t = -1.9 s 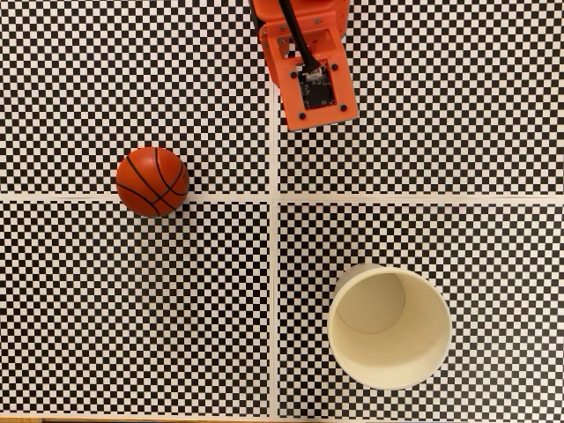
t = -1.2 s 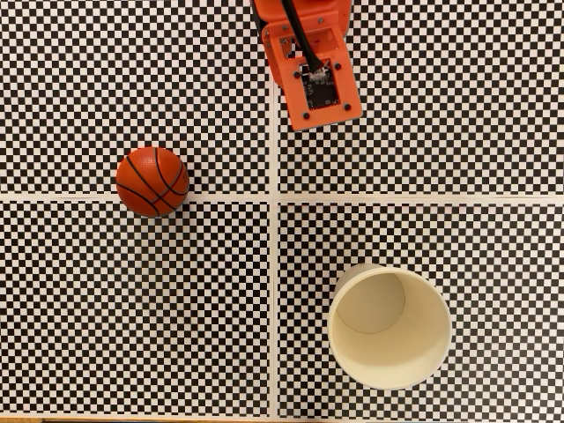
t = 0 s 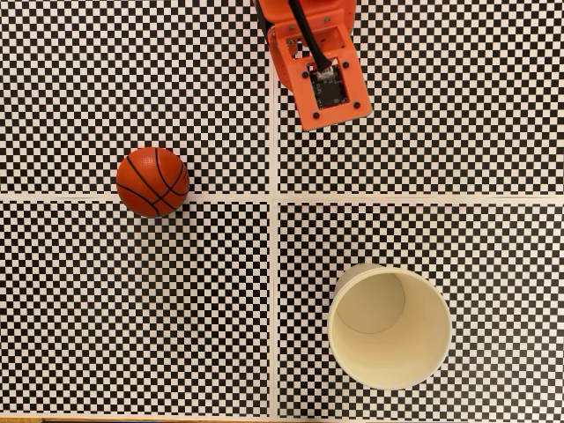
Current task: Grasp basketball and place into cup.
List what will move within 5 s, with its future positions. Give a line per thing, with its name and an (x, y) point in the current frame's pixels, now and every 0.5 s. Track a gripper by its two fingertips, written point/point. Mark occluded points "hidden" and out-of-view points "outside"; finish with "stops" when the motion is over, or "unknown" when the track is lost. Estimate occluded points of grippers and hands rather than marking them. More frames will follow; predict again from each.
orange robot gripper: (299, 100)/(318, 95) (293, 99)/(312, 97) (272, 99)/(292, 99) (259, 104)/(278, 105) (243, 111)/(264, 115) (215, 130)/(240, 137) (141, 162)/(179, 173) (120, 166)/(168, 180) (100, 170)/(158, 187) (97, 173)/(162, 191) (105, 176)/(175, 192)

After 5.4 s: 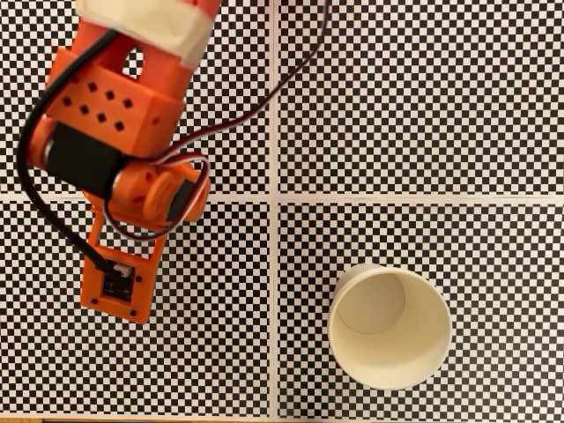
small orange basketball: hidden hidden hidden hidden hidden (273, 268) (304, 302) (336, 334) (368, 351) (390, 352) (403, 353)
orange robot gripper: (112, 178)/(186, 194) (117, 175)/(186, 194) (120, 172)/(184, 194) (125, 177)/(189, 199) (183, 219)/(248, 237) (241, 260)/(307, 275) (270, 293)/(339, 307) (301, 322)/(372, 337) (333, 338)/(405, 352) (355, 340)/(427, 352) (355, 338)/(439, 351)

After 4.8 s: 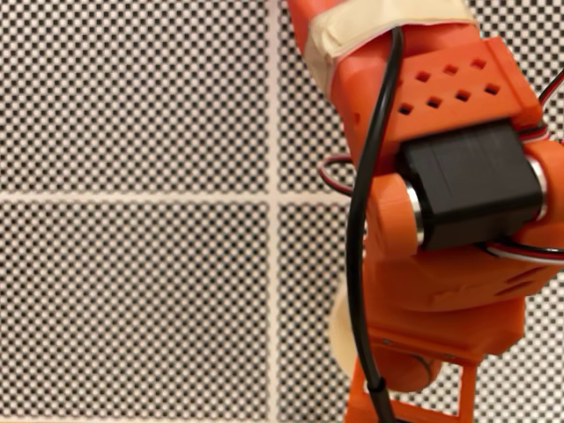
small orange basketball: (403, 353) hidden hidden (368, 317) stops
orange robot gripper: (368, 341)/(440, 352) (335, 334)/(439, 349) (336, 324)/(442, 339) (388, 311)/(453, 321) (352, 254)/(391, 261) (256, 154)/(293, 161) (187, 81)/(220, 90) (174, 86)/(203, 95) (184, 125)/(211, 134) (198, 135)/(223, 141) (217, 144)/(240, 148)

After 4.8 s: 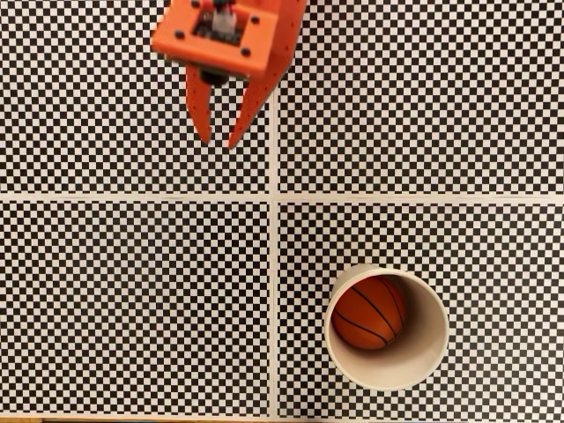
orange robot gripper: (206, 142)/(230, 147) (233, 146)/(254, 150) (260, 131)/(280, 132) (285, 113)/(306, 112) (304, 105)/(323, 102) (293, 98)/(313, 97) stops

